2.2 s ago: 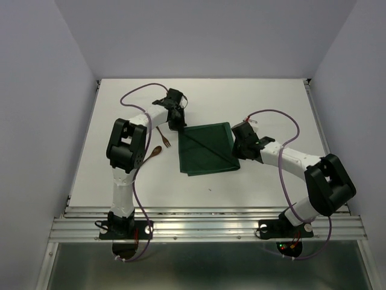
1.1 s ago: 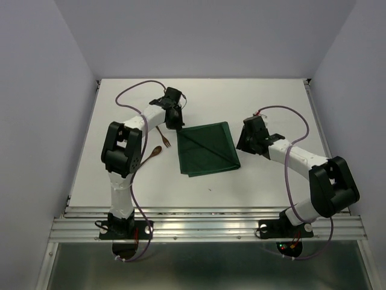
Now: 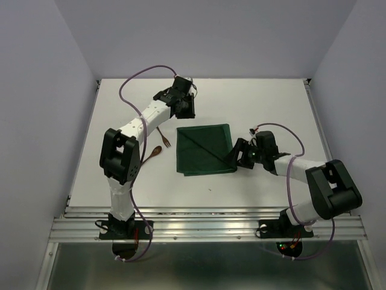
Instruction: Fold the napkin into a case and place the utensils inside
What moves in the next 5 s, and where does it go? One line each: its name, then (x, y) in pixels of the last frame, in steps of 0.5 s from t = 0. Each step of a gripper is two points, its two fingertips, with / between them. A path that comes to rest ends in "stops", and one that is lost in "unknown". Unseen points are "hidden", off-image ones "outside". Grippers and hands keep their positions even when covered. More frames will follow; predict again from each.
robot's left gripper: (189, 117)/(194, 117) (205, 122)/(210, 122) (220, 123)/(228, 124) (225, 132)/(233, 134) (227, 134)/(235, 136) (225, 131)/(233, 133) (225, 134)/(231, 136) (228, 135)/(228, 135) (222, 133)/(222, 133) (225, 134)/(225, 134) (225, 131)/(225, 131)
robot's right gripper: (224, 160)/(233, 164) (225, 166)/(237, 171) (235, 152)/(251, 155) (246, 145)/(263, 152) (247, 146)/(264, 154) (247, 146)/(264, 154) (247, 148)/(264, 155) (247, 148)/(264, 155) (233, 159)/(248, 166) (223, 158)/(236, 164) (222, 163)/(229, 167)

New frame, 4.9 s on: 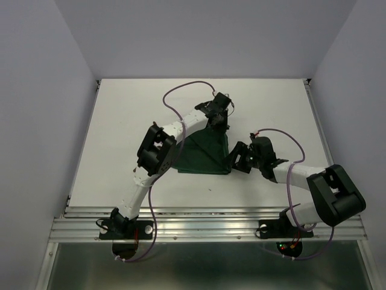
dark green napkin: (201, 149) (201, 149) (203, 148) (211, 135) (216, 114) (210, 108) (244, 109) (256, 123) (243, 136) (229, 126) (211, 111)
robot's left gripper: (225, 131)/(225, 131) (224, 131)/(224, 131) (223, 130)/(223, 130) (216, 107)/(216, 107) (207, 80)/(207, 80) (202, 78)/(202, 78) (233, 77)/(233, 77) (245, 100)/(245, 100) (225, 119)/(225, 119) (219, 91)/(219, 91) (199, 72)/(199, 72)
robot's right gripper: (221, 161)/(230, 166) (221, 162)/(227, 166) (226, 163)/(226, 163) (232, 134)/(232, 134) (223, 119)/(223, 119) (220, 116)/(220, 116) (257, 103)/(257, 103) (258, 118)/(258, 118) (242, 142)/(242, 142) (236, 118)/(236, 118) (218, 113)/(218, 113)

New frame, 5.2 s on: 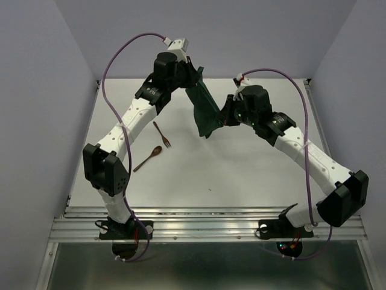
dark green napkin: (204, 106) (221, 109) (237, 112) (237, 129) (233, 140) (233, 140) (233, 140) (229, 142) (219, 148) stops
robot's left gripper: (199, 75)/(199, 75) (222, 73)/(222, 73) (242, 69)/(242, 69) (196, 114)/(207, 113) (181, 110)/(195, 108) (207, 133)/(211, 132) (209, 138)/(213, 137) (206, 136)/(211, 135) (204, 126)/(211, 125) (197, 134)/(204, 134) (196, 135)/(203, 134)
robot's right gripper: (218, 115)/(218, 115) (245, 106)/(245, 106) (264, 105)/(264, 105) (223, 143)/(235, 140) (220, 142)/(233, 140) (255, 134)/(261, 136) (257, 138)/(268, 143) (256, 147)/(256, 147) (239, 155)/(248, 161) (245, 131)/(250, 133) (239, 135)/(243, 136)

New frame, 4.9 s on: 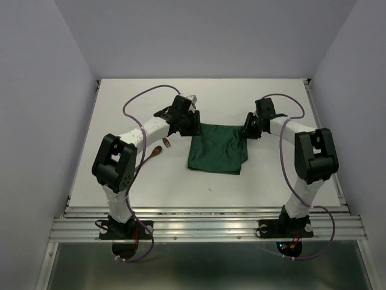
dark green napkin: (217, 149) (217, 149) (217, 149) (218, 148) (222, 142) (225, 137) (226, 137) (221, 140) (215, 145) stops
robot's left gripper: (196, 135)/(203, 134) (195, 136)/(203, 136) (196, 136)/(204, 136) (197, 137)/(204, 137) (197, 137)/(204, 136) (197, 136)/(205, 136) (199, 139)/(208, 139) (199, 139)/(207, 139) (211, 150)/(217, 151) (223, 163)/(235, 170) (227, 161)/(238, 167)
robot's right gripper: (240, 135)/(243, 136) (238, 137)/(242, 139) (237, 138)/(240, 139) (239, 137)/(239, 137) (239, 126)/(239, 126) (239, 119)/(246, 121) (251, 129)/(257, 132) (248, 144)/(248, 144) (240, 155)/(240, 155) stops

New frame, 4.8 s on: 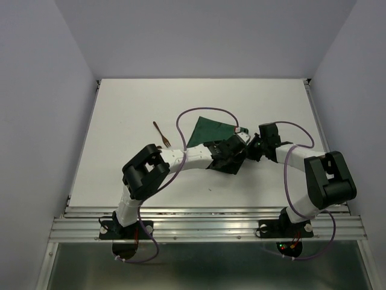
robot's left gripper: (225, 162)/(236, 169) (227, 162)/(236, 167) (229, 163)/(232, 165) (230, 163)/(233, 164) (229, 162)/(233, 164) (228, 160)/(234, 162) (229, 159)/(233, 161) (232, 154)/(232, 154) (227, 154)/(240, 159) (230, 161)/(239, 166) (231, 162)/(234, 163)

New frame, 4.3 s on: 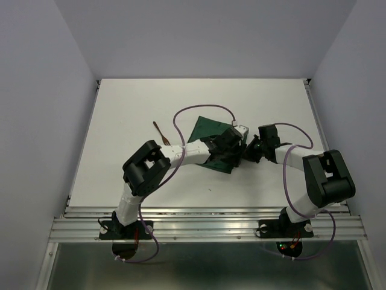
robot's left gripper: (230, 159)/(240, 163) (230, 162)/(235, 165) (232, 162)/(232, 162) (231, 161)/(231, 161) (234, 158)/(234, 158) (235, 159)/(235, 159) (236, 156)/(236, 156) (235, 157)/(238, 158) (228, 147)/(231, 148) (219, 144)/(220, 144) (197, 155)/(197, 155)
robot's right gripper: (239, 155)/(239, 155) (239, 155)/(239, 155) (239, 155)/(239, 155) (239, 156)/(239, 156) (238, 156)/(238, 156) (238, 156)/(238, 156) (238, 156)/(238, 156) (239, 154)/(241, 156) (248, 153)/(250, 155) (236, 146)/(237, 147) (232, 155)/(233, 156)

